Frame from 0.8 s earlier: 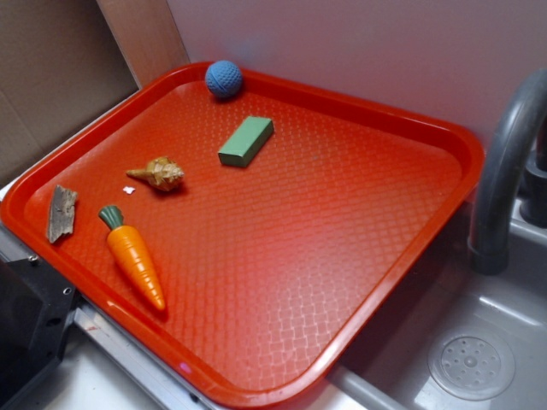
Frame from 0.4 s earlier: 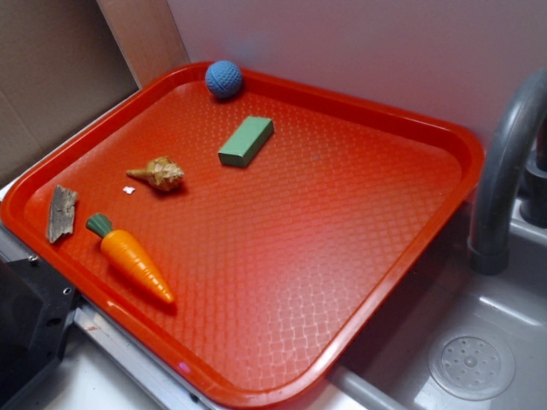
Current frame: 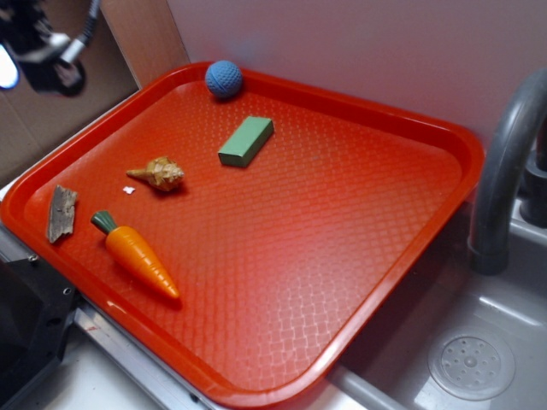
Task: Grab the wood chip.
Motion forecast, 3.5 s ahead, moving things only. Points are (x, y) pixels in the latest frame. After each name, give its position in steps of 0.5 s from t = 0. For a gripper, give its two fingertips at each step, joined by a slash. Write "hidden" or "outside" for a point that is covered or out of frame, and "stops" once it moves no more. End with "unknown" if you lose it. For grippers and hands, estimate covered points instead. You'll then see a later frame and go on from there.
gray wood chip: (62, 214) (62, 214) (62, 214) (64, 213) (67, 213) (61, 211) (23, 204) (15, 157)
orange toy carrot: (136, 254) (133, 255) (131, 257) (133, 256) (136, 255) (138, 256) (142, 266) (142, 266)
robot's right gripper: (1, 57)/(52, 64) (43, 143)/(98, 145) (43, 172)/(91, 175) (47, 201)/(93, 204) (77, 206)/(115, 211) (85, 210)/(107, 214) (65, 189)/(82, 194) (60, 137)/(76, 143)

